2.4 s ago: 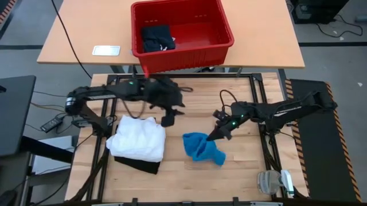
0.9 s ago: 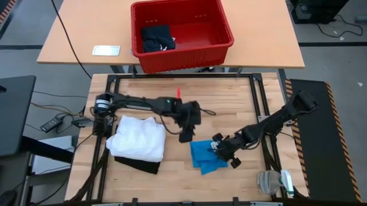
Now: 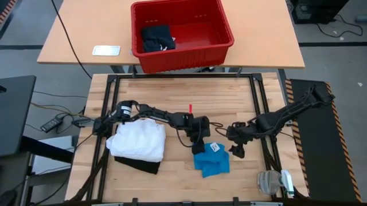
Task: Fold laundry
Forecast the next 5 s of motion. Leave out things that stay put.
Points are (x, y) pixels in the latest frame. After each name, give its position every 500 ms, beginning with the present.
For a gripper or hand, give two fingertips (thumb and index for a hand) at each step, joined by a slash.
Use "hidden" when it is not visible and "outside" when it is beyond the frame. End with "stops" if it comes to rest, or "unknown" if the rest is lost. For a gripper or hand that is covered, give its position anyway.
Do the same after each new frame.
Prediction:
bright blue garment: (212, 160) (195, 139) (178, 118) (161, 112) (145, 129) (139, 138) (140, 140) stops
robot's left gripper: (203, 144)/(204, 151) (202, 146)/(202, 147) (182, 121)/(182, 121) (146, 109)/(146, 110) (130, 141)/(130, 142) (129, 146)/(129, 156) (140, 124)/(145, 130) (150, 148)/(154, 152) (156, 103)/(160, 107) (158, 48)/(162, 50) (154, 68)/(157, 71)
robot's right gripper: (229, 151)/(231, 140) (226, 144)/(229, 136) (220, 130)/(222, 125) (215, 118)/(218, 113) (215, 119)/(218, 114) (213, 119)/(215, 114) (212, 119)/(214, 115) (213, 122)/(215, 117) (200, 94)/(201, 88) (190, 53)/(193, 49) (193, 42)/(197, 40)

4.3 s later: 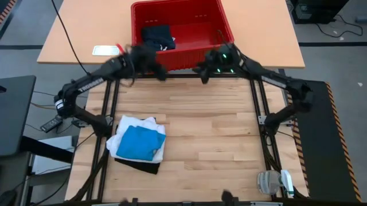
red plastic bin: (181, 34) (183, 36) (184, 38) (185, 40) (187, 45) (188, 50) (189, 54) stops
navy garment: (158, 39) (160, 40) (162, 40) (164, 41) (164, 48) (164, 55) (165, 58) (165, 58) (165, 58) (179, 53) (191, 83)
hand on the left: outside outside outside outside outside outside (148, 191)/(138, 182) (146, 176)/(135, 169) (146, 175)/(136, 169) outside outside
hand on the right: outside outside outside (197, 167)/(209, 160) (201, 173)/(213, 165) (205, 178)/(217, 170) (206, 183)/(219, 175) (208, 185)/(221, 176) (210, 188)/(222, 178) outside outside
robot's left gripper: (160, 65)/(165, 68) (158, 61)/(162, 64) (153, 63)/(156, 66) (154, 62)/(157, 64) (154, 40)/(158, 43) (163, 68)/(166, 70) (165, 54)/(168, 58) (174, 63)/(174, 67) (172, 67)/(172, 69) (176, 39)/(176, 39) (187, 56)/(187, 56)
robot's right gripper: (193, 70)/(196, 65) (193, 33)/(197, 30) (192, 59)/(196, 56) (181, 47)/(185, 44) (180, 52)/(184, 49) (186, 56)/(189, 53) (187, 53)/(191, 49) (189, 57)/(192, 53) (190, 58)/(194, 55) (192, 46)/(195, 44) (215, 46)/(216, 42)

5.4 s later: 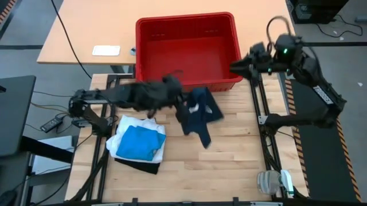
navy garment: (199, 114) (192, 128) (188, 136) (190, 136) (191, 136) (197, 139) (207, 144) (208, 142) (217, 130) (210, 109) (212, 125)
robot's left gripper: (193, 91)/(193, 91) (191, 127)/(191, 127) (190, 134)/(190, 134) (193, 133)/(193, 134) (191, 128)/(192, 128) (188, 113)/(192, 117) (210, 119)/(213, 125) (207, 120)/(209, 123) (209, 108)/(209, 108) (202, 106)/(202, 106) (194, 150)/(195, 151)
robot's right gripper: (229, 69)/(229, 64) (226, 108)/(228, 106) (212, 145)/(213, 142) (202, 150)/(204, 141) (198, 147)/(199, 146) (220, 148)/(220, 148) (232, 151)/(232, 150) (232, 150)/(232, 149) (242, 123)/(242, 123) (238, 114)/(238, 114) (232, 170)/(232, 169)

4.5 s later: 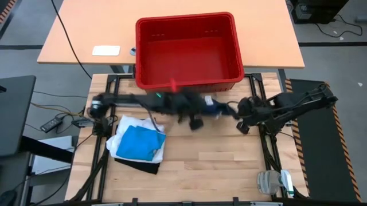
navy garment: (210, 109) (212, 125) (215, 141) (216, 151) (218, 150) (221, 150) (222, 150) (222, 150) (219, 149) (209, 131) (208, 130)
robot's left gripper: (202, 106)/(202, 106) (194, 150)/(195, 151) (186, 145)/(188, 151) (176, 144)/(179, 149) (178, 148)/(181, 153) (183, 134)/(185, 136) (195, 127)/(197, 129) (193, 136)/(194, 138) (190, 142)/(190, 142) (184, 117)/(184, 117) (188, 136)/(188, 136)
robot's right gripper: (238, 114)/(238, 114) (232, 170)/(232, 169) (222, 163)/(224, 157) (202, 133)/(203, 126) (197, 126)/(197, 119) (218, 122)/(219, 116) (216, 123)/(216, 118) (214, 120)/(214, 115) (216, 120)/(216, 120) (216, 100)/(216, 100) (222, 130)/(222, 130)

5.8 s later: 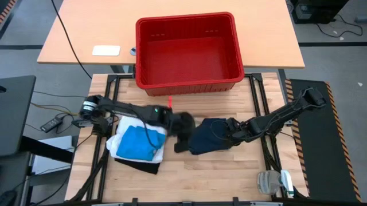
navy garment: (210, 136) (208, 136) (205, 143) (204, 149) (205, 150) (205, 150) (204, 149) (204, 143) (203, 137) stops
robot's left gripper: (191, 135)/(191, 141) (198, 126)/(199, 131) (191, 135)/(195, 138) (195, 136)/(199, 139) (203, 128)/(205, 133) (204, 127)/(204, 133) (202, 127)/(203, 133) (196, 126)/(198, 131) (189, 122)/(192, 127) (189, 116)/(193, 120) (191, 124)/(194, 128)
robot's right gripper: (223, 138)/(228, 135) (224, 138)/(230, 136) (224, 136)/(230, 133) (229, 136)/(235, 133) (219, 134)/(222, 129) (219, 135)/(220, 132) (215, 135)/(216, 132) (211, 127)/(211, 126) (207, 114)/(208, 113) (214, 120)/(221, 118) (217, 134)/(225, 133)

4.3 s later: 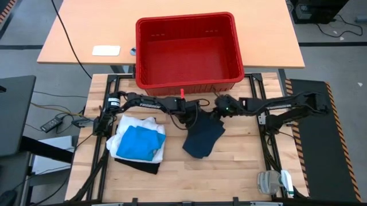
navy garment: (203, 133) (203, 135) (202, 136) (204, 131) (206, 134) (206, 144) (208, 145) (210, 143) (211, 142) (209, 143) (206, 144)
robot's left gripper: (188, 120)/(192, 124) (189, 120)/(192, 124) (192, 127)/(194, 130) (194, 129)/(194, 129) (201, 110)/(201, 110) (191, 145)/(191, 145) (193, 142)/(193, 143) (199, 131)/(199, 140) (201, 130)/(199, 142) (202, 131)/(201, 142) (200, 135)/(199, 144)
robot's right gripper: (208, 113)/(212, 109) (217, 131)/(224, 130) (209, 134)/(216, 134) (212, 128)/(213, 128) (217, 105)/(217, 105) (216, 143)/(216, 143) (216, 146)/(216, 146) (218, 141)/(218, 141) (220, 140)/(224, 136) (220, 144)/(222, 132) (213, 148)/(216, 137)

